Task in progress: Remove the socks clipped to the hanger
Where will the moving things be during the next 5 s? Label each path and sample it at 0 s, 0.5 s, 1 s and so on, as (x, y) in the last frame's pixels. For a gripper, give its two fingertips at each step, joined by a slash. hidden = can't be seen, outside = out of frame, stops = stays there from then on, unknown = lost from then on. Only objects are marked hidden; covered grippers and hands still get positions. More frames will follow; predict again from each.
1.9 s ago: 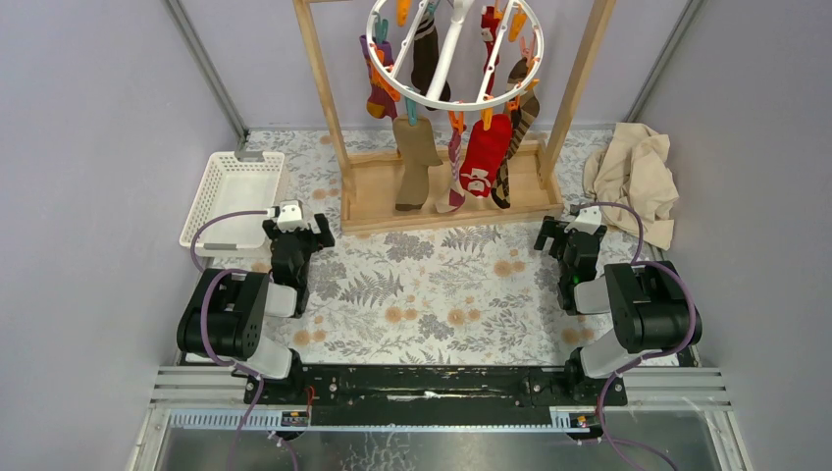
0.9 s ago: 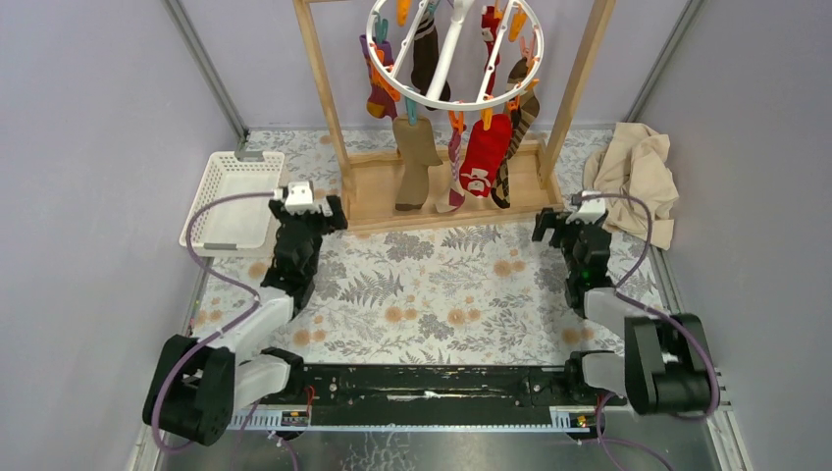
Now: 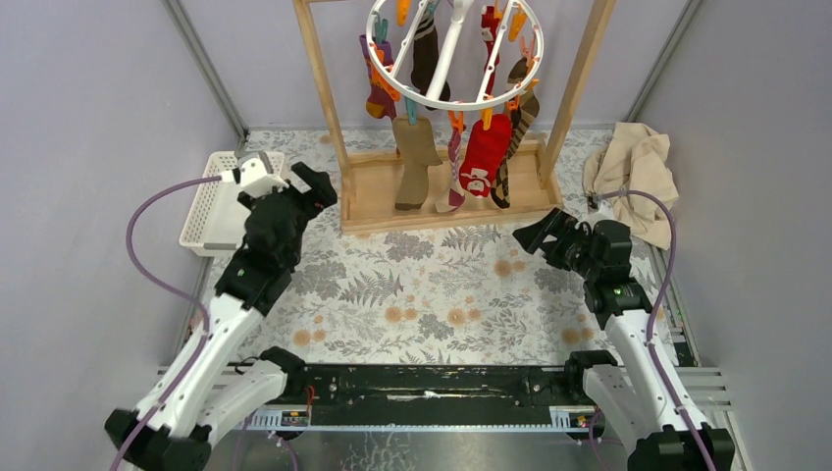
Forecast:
white plastic basket: (235, 202) (235, 202) (235, 202) (242, 209) (261, 206) (320, 227) (399, 280) (428, 279) (456, 278) (454, 268) (452, 259)
robot's left gripper: (291, 191)/(326, 173) (269, 196)/(298, 177) (255, 212)/(282, 195) (276, 213)/(278, 212) (302, 193)/(302, 193) (372, 246)/(372, 246) (435, 326)/(435, 326) (459, 313)/(465, 322) (449, 284)/(460, 297) (389, 250)/(426, 260) (358, 258)/(395, 262)
robot's right gripper: (515, 232)/(539, 244) (505, 240)/(530, 248) (503, 242)/(528, 248) (502, 243)/(527, 249) (506, 236)/(532, 241) (513, 229)/(541, 236) (519, 224)/(549, 233) (525, 226)/(556, 235) (518, 230)/(549, 240) (496, 251)/(526, 253) (511, 262)/(516, 262)

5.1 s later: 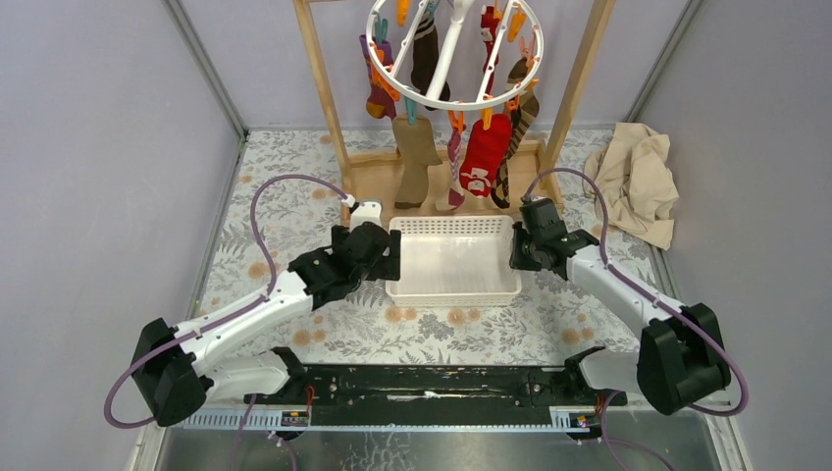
beige sock with purple stripes: (454, 173) (454, 173) (454, 173) (452, 169) (452, 167) stops
robot's left gripper: (358, 259)/(395, 262) (342, 245)/(378, 239) (346, 240)/(360, 236) (344, 221)/(362, 216) (342, 212)/(372, 200) (360, 201)/(395, 194) (348, 221)/(382, 216) (351, 225)/(385, 221) (371, 199)/(403, 200) (379, 184)/(414, 186) (400, 179)/(425, 185)
robot's right gripper: (512, 262)/(517, 263) (505, 261)/(534, 265) (507, 244)/(536, 249) (506, 246)/(537, 251) (499, 247)/(533, 253) (494, 249)/(525, 254) (500, 257)/(531, 263) (495, 239)/(525, 247) (488, 229)/(506, 233) (479, 234)/(497, 238) (479, 241)/(499, 244)

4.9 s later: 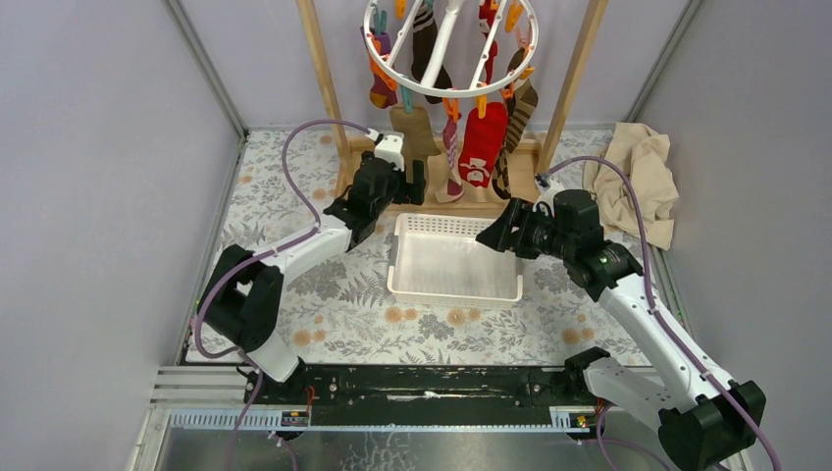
beige sock with purple stripes: (450, 161) (450, 161) (450, 161) (449, 161) (449, 161) (451, 161) (450, 160) (454, 154) (460, 170) stops
robot's left gripper: (390, 174)/(423, 179) (423, 188)/(426, 189) (413, 192)/(431, 197) (373, 203)/(411, 204) (361, 216)/(399, 214) (366, 221)/(404, 219) (370, 222)/(408, 222) (385, 185)/(424, 185) (400, 148)/(441, 146) (409, 138)/(451, 137) (414, 118)/(457, 114)
robot's right gripper: (478, 237)/(497, 241) (488, 261)/(508, 261) (487, 265)/(509, 264) (476, 235)/(497, 236) (446, 223)/(470, 221) (432, 201)/(458, 201) (434, 168)/(439, 168) (460, 172)/(460, 172) (462, 194)/(462, 194) (454, 199)/(454, 199) (453, 200)/(453, 200)

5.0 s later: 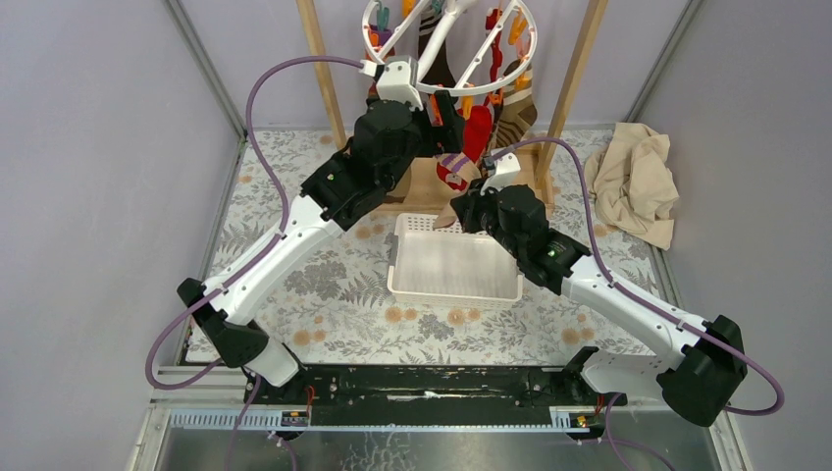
beige sock with purple stripes: (458, 176) (456, 172) (455, 169) (454, 167) (454, 167) (454, 167) (454, 167) (462, 193) (465, 224) (454, 243) (437, 256)
plain brown sock: (402, 148) (402, 145) (402, 141) (402, 136) (401, 136) (401, 136) (401, 142) (402, 141) (404, 146) (407, 149) (420, 154)
robot's left gripper: (415, 119)/(458, 116) (403, 103)/(442, 101) (419, 102)/(449, 105) (422, 101)/(447, 105) (423, 100)/(444, 104) (426, 99)/(444, 102) (432, 99)/(441, 101) (432, 96)/(440, 97) (422, 97)/(446, 101) (407, 125)/(441, 131) (402, 152)/(435, 158)
robot's right gripper: (453, 200)/(453, 200) (453, 197)/(453, 197) (452, 192)/(452, 192) (453, 194)/(453, 194) (453, 195)/(453, 195) (453, 195)/(453, 195) (453, 194)/(453, 194) (460, 204)/(460, 204) (468, 225)/(468, 225) (455, 244)/(455, 244) (432, 259)/(450, 253)

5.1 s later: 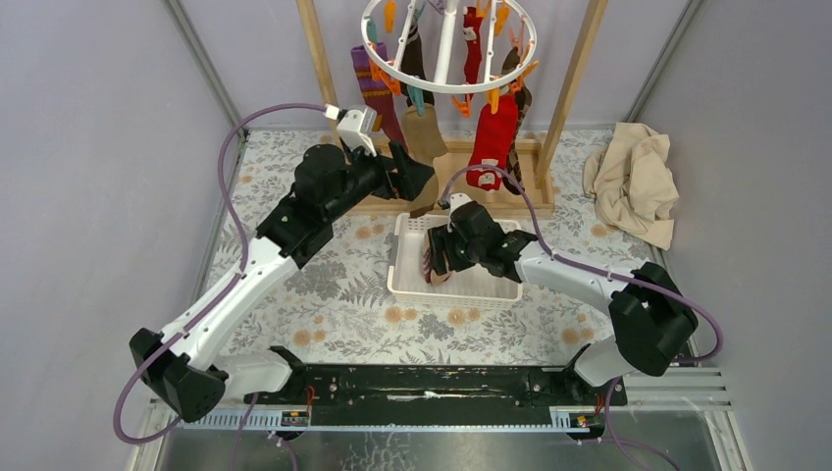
plain brown sock: (424, 156) (426, 152) (433, 156) (436, 157) (438, 159) (438, 159) (438, 159) (440, 158) (442, 156) (445, 155) (451, 147)
robot's left gripper: (400, 162)/(433, 168) (386, 202)/(418, 209) (374, 223)/(404, 230) (378, 248)/(408, 254) (380, 240)/(413, 243) (392, 229)/(424, 229) (388, 213)/(421, 212) (384, 206)/(417, 204) (382, 194)/(416, 192) (377, 195)/(411, 193) (381, 180)/(415, 179)
robot's right gripper: (431, 264)/(454, 256) (443, 270)/(470, 262) (445, 284)/(472, 278) (459, 299)/(488, 293) (454, 298)/(480, 290) (460, 291)/(488, 282) (445, 268)/(475, 262) (441, 200)/(461, 199) (424, 198)/(452, 194) (426, 192)/(434, 191) (433, 180)/(434, 180)

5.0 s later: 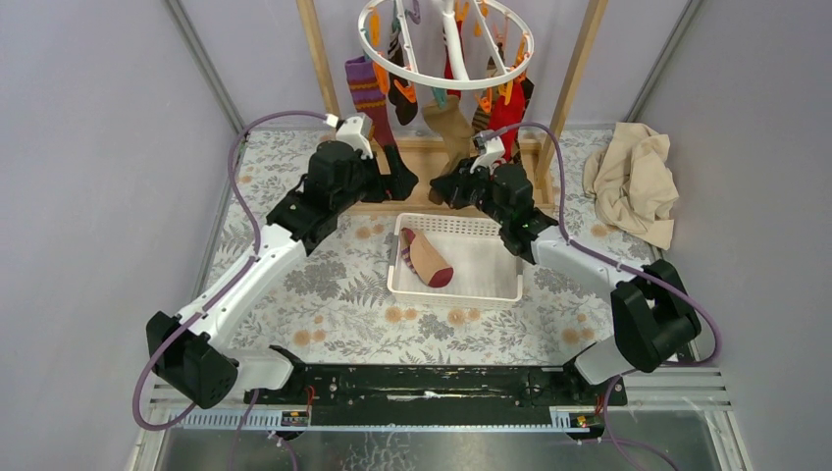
plain brown sock: (451, 147) (441, 168) (445, 173) (442, 173) (441, 172) (441, 172) (441, 172) (447, 197) (460, 244) (466, 251) (473, 266)
robot's left gripper: (382, 178)/(416, 177) (390, 144)/(424, 147) (412, 112)/(446, 117) (411, 99)/(442, 105) (417, 90)/(440, 98) (424, 90)/(442, 96) (427, 89)/(442, 93) (433, 84)/(438, 85) (425, 85)/(442, 90) (409, 118)/(437, 125) (402, 144)/(431, 153)
robot's right gripper: (433, 181)/(433, 181) (429, 214)/(430, 213) (433, 221)/(433, 221) (435, 223)/(435, 223) (435, 225)/(435, 224) (435, 225)/(435, 224) (435, 225)/(436, 225) (436, 226)/(436, 225) (446, 241)/(446, 241) (464, 255)/(464, 255) (475, 273)/(490, 271)

